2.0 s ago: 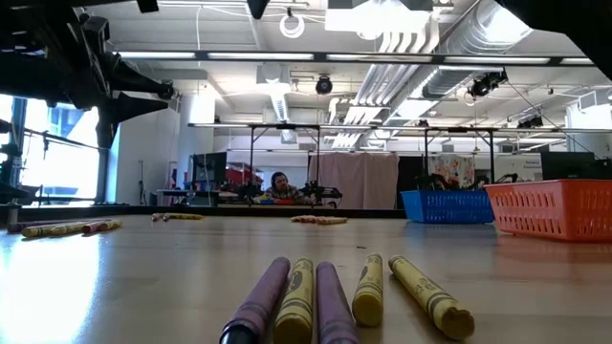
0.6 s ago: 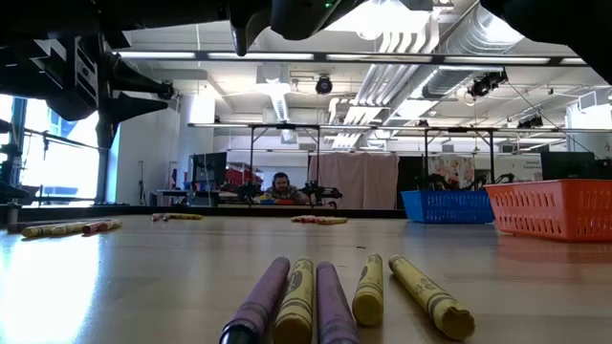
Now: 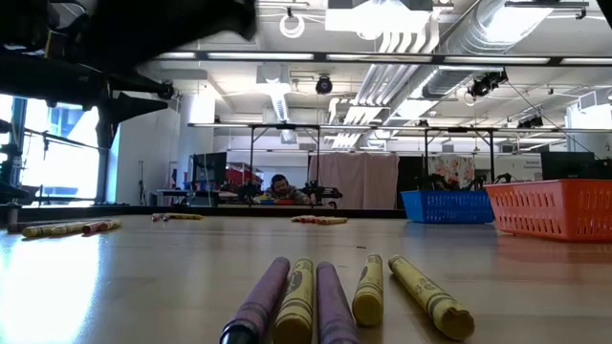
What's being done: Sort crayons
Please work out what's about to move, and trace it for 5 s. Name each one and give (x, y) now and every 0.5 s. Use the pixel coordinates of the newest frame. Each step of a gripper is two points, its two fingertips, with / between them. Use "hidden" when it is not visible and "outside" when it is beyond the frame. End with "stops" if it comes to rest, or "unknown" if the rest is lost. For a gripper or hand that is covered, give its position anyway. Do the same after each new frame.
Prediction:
orange plastic basket: (555, 210) (555, 210) (555, 210) (558, 210) (566, 210) stops
robot's right gripper: (127, 70)/(140, 77) (85, 19)/(97, 26) (84, 109)/(93, 113) (340, 199)/(344, 204) (452, 203)/(458, 209) (532, 161)/(535, 170) outside outside outside outside outside

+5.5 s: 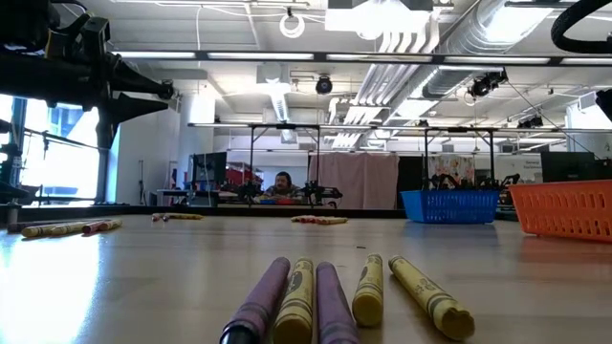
purple crayon: hidden hidden hidden hidden (439, 71) (451, 145) (437, 176) hidden hidden hidden hidden
robot's right gripper: outside outside (599, 20)/(600, 21) outside (427, 70)/(428, 70) (440, 148)/(441, 148) (426, 175)/(427, 174) (434, 155)/(438, 152) (488, 71)/(493, 77) outside outside

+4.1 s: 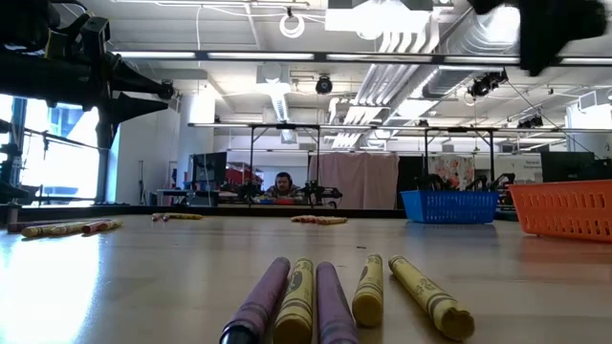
robot's right gripper: (531, 71)/(536, 78) outside outside outside outside outside outside outside outside outside (588, 115)/(588, 115)

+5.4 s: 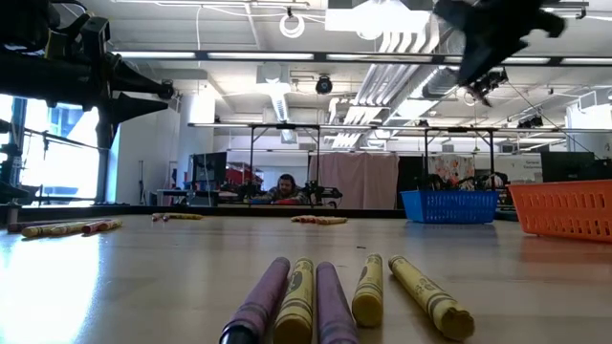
purple crayon: (472, 89) (458, 135) (443, 181) hidden hidden hidden hidden hidden hidden hidden hidden
pinkish purple crayon: hidden hidden hidden hidden hidden hidden hidden hidden hidden (566, 99) (416, 86)
robot's right gripper: (462, 85)/(463, 85) (451, 148)/(452, 148) (438, 178)/(438, 178) (437, 168)/(443, 166) (489, 116)/(497, 125) outside outside outside outside (570, 98)/(571, 99) (410, 88)/(411, 90)

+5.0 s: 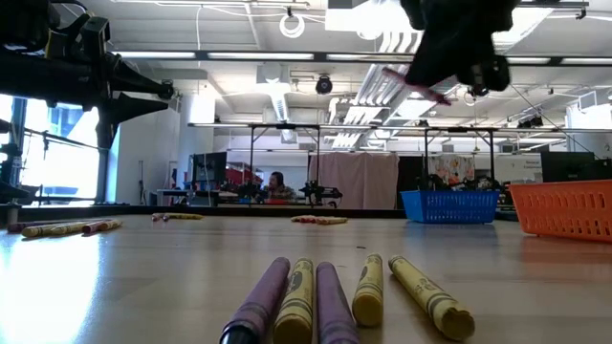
pinkish purple crayon: (416, 86) (393, 139) (440, 160) (443, 161) (439, 160) (432, 159) hidden hidden hidden hidden hidden
robot's right gripper: (410, 88)/(411, 90) (397, 143)/(398, 143) (439, 160)/(439, 160) (441, 162)/(442, 162) (441, 162)/(441, 162) (431, 159)/(431, 159) (430, 162)/(436, 161) (432, 137)/(435, 141) (550, 120)/(558, 131) outside outside

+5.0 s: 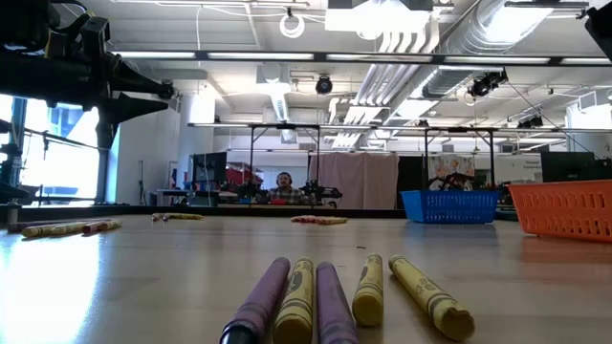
robot's right gripper: outside outside outside outside outside (578, 87)/(579, 87) (554, 131)/(555, 130) (581, 155)/(584, 151) (545, 99)/(554, 102) outside outside

